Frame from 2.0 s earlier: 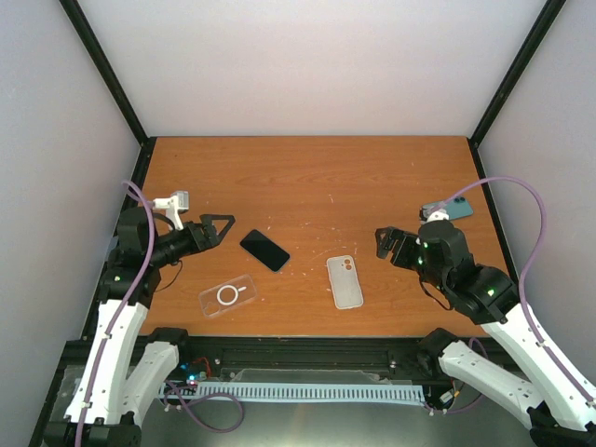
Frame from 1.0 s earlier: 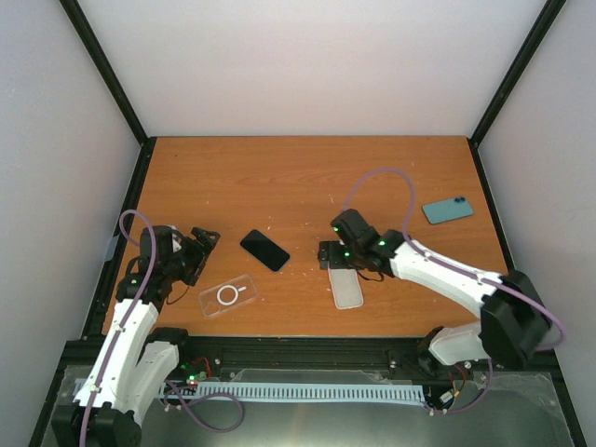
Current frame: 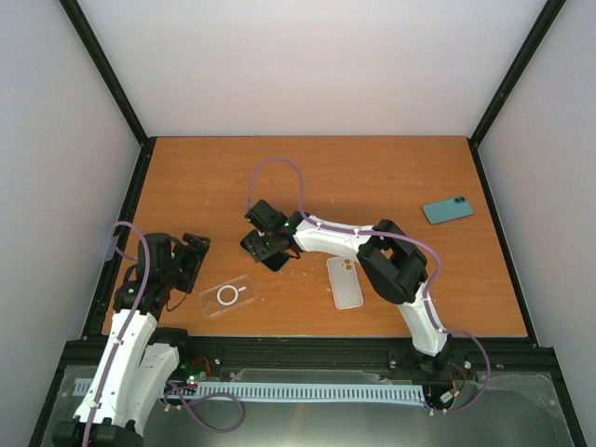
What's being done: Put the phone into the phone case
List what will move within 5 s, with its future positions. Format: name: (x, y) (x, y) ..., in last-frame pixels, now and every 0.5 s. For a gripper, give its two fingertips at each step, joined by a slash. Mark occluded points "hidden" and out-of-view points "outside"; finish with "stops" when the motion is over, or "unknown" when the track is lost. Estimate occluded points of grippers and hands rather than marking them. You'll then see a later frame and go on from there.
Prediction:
black phone: (264, 250) (265, 251) (280, 257) (296, 264) (304, 269) (311, 273) (337, 276) (341, 278) (345, 280) stops
robot's left gripper: (196, 270)/(207, 239) (195, 270)/(207, 240) (193, 270)/(206, 241) (194, 265)/(210, 238) (201, 265)/(217, 239) (209, 260)/(225, 239) (219, 258)/(234, 241) (222, 258)/(237, 242) stops
robot's right gripper: (252, 251)/(274, 239) (253, 258)/(275, 243) (254, 256)/(274, 241) (270, 260)/(291, 248) (290, 271)/(312, 262) (297, 273)/(320, 265) (320, 270)/(345, 267) (334, 275)/(359, 274) (333, 277)/(358, 275) (331, 275)/(357, 274) (337, 275)/(355, 274)

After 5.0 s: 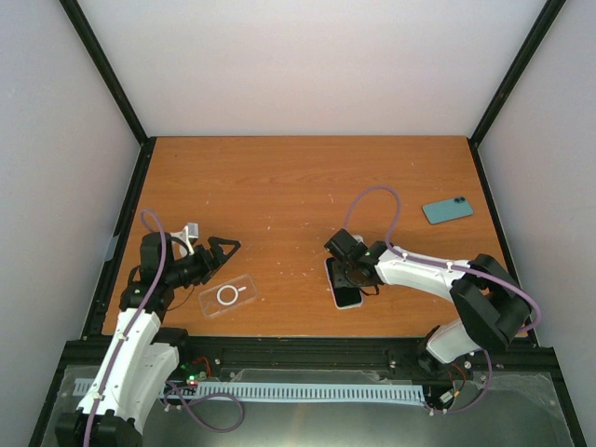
black phone: (344, 282) (343, 283) (334, 283) (330, 281) (317, 281) (308, 280) (305, 279) (304, 278) (306, 276) (309, 260) (306, 264)
pale pink phone case: (344, 282) (343, 283) (334, 283) (330, 281) (317, 281) (309, 280) (306, 280) (305, 279) (307, 277) (309, 260) (306, 264)
robot's left gripper: (223, 260)/(238, 244) (224, 260)/(239, 244) (244, 266)/(257, 255) (263, 272)/(276, 263) (286, 283)/(295, 278) (290, 282)/(298, 277) (291, 282)/(299, 278) (290, 284)/(298, 280) (287, 275)/(299, 270) (287, 261)/(294, 258) (289, 257)/(289, 257)
robot's right gripper: (338, 276)/(356, 276) (335, 279)/(352, 278) (328, 278)/(352, 279) (317, 277)/(340, 280) (309, 277)/(327, 282) (302, 269)/(317, 276) (299, 273)/(310, 280) (307, 279)/(312, 281) (312, 276)/(314, 277) (318, 263)/(319, 263) (316, 269)/(317, 268)

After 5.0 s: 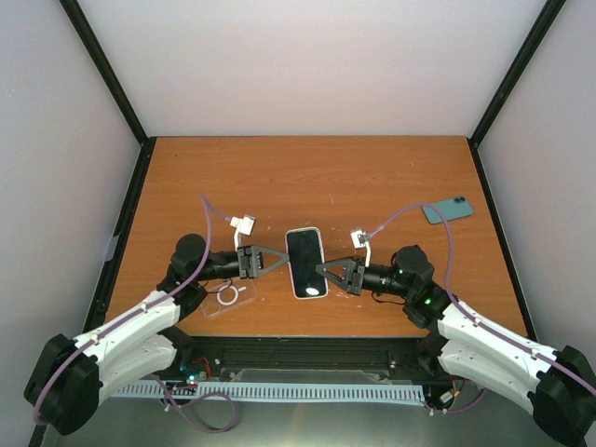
black phone: (306, 264) (304, 274) (304, 277) (304, 287) (303, 291) (305, 280) (306, 271) (305, 265) (301, 249) (285, 223) (292, 223)
pale pink phone case: (306, 264) (304, 274) (304, 277) (304, 287) (303, 291) (305, 280) (306, 271) (305, 265) (301, 249) (285, 223) (292, 223)
robot's left gripper: (289, 257)/(289, 258) (289, 254)/(287, 255) (290, 254)/(290, 254) (292, 263)/(292, 264) (294, 265)/(294, 265) (295, 255)/(296, 255) (294, 244)/(294, 244) (288, 243)/(292, 243) (260, 247)/(282, 241) (235, 258)/(261, 244) (220, 267)/(243, 248)
robot's right gripper: (316, 268)/(317, 267) (315, 279)/(315, 278) (314, 279)/(315, 278) (312, 264)/(315, 261) (311, 259)/(311, 259) (311, 265)/(318, 262) (317, 280)/(318, 279) (318, 279)/(319, 279) (312, 264)/(313, 264) (291, 231)/(292, 232) (292, 229)/(298, 231)

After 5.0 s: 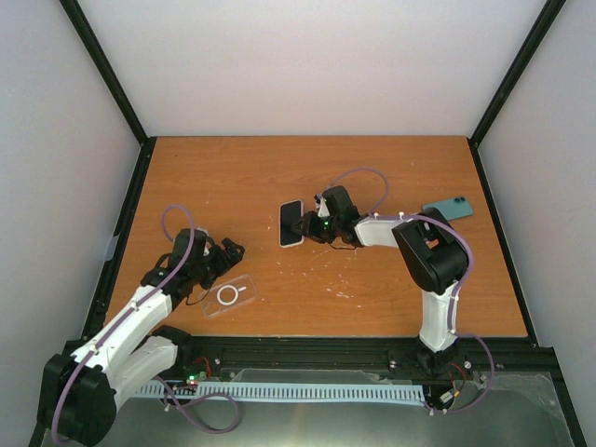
teal phone: (447, 210) (447, 210) (447, 210) hidden (447, 210) (447, 210) (445, 212) (443, 213) (433, 218) (406, 239) (381, 251)
robot's left gripper: (220, 268)/(242, 248) (211, 275)/(233, 252) (199, 285)/(220, 259) (194, 299)/(213, 270) (193, 301)/(211, 271) (193, 301)/(211, 271) (193, 301)/(212, 270) (196, 298)/(215, 269) (207, 293)/(227, 266) (225, 279)/(244, 254) (218, 278)/(237, 252)
robot's right gripper: (292, 229)/(300, 232) (306, 221)/(319, 227) (367, 204)/(384, 212) (422, 206)/(446, 226) (430, 197)/(449, 219) (430, 203)/(446, 225) (429, 204)/(444, 225) (428, 210)/(443, 229) (411, 222)/(429, 237) (390, 245)/(412, 257) (365, 262)/(388, 269)

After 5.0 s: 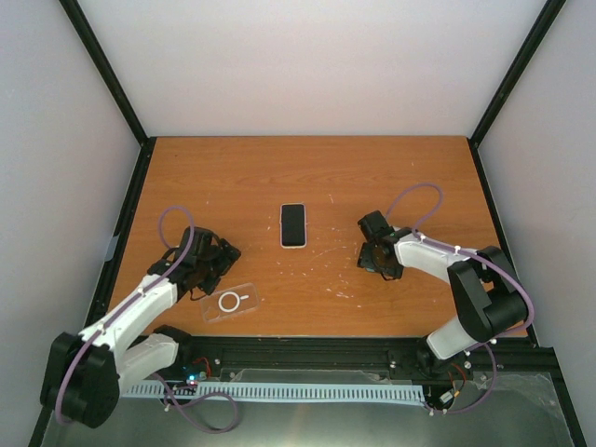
clear case with white ring: (229, 302) (230, 301) (250, 289) (263, 284) (262, 284) (263, 283) (269, 285) (260, 289) stops
robot's left gripper: (220, 277)/(239, 251) (195, 305)/(213, 274) (214, 297)/(231, 270) (231, 266)/(249, 241) (210, 267)/(225, 240) (216, 278)/(230, 251) (229, 277)/(241, 255) (240, 272)/(250, 256) (229, 277)/(242, 255) (220, 273)/(232, 249) (225, 278)/(235, 257)
robot's right gripper: (365, 262)/(389, 269) (349, 268)/(379, 274) (333, 268)/(360, 269) (287, 276)/(313, 263) (262, 296)/(279, 268) (262, 297)/(274, 273) (263, 295)/(282, 280) (257, 289)/(271, 291) (246, 288)/(271, 280) (252, 304)/(279, 284) (254, 299)/(277, 285)

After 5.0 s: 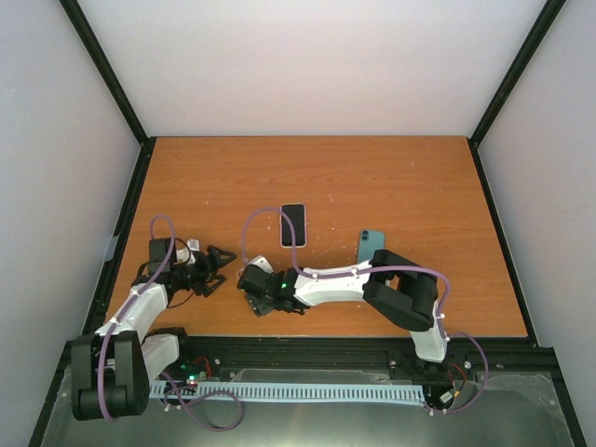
teal phone: (371, 252) (371, 252) (371, 252) (371, 252) (371, 252) (371, 252) (371, 252) (368, 252) (360, 257) (326, 278) (289, 285)
robot's left gripper: (224, 277)/(234, 255) (238, 276)/(245, 262) (244, 270)/(248, 263) (250, 260)/(252, 258) (261, 262)/(266, 257) (253, 260)/(273, 246) (245, 256)/(265, 244) (245, 261)/(265, 248) (243, 257)/(261, 245) (252, 253)/(266, 242) (263, 261)/(271, 253)
robot's right gripper: (254, 300)/(277, 285) (252, 291)/(274, 287) (246, 293)/(264, 294) (245, 294)/(268, 294) (278, 276)/(307, 274) (341, 254)/(375, 258) (355, 253)/(388, 258) (352, 253)/(381, 259) (350, 259)/(374, 262) (313, 285)/(335, 277) (282, 300)/(298, 282)

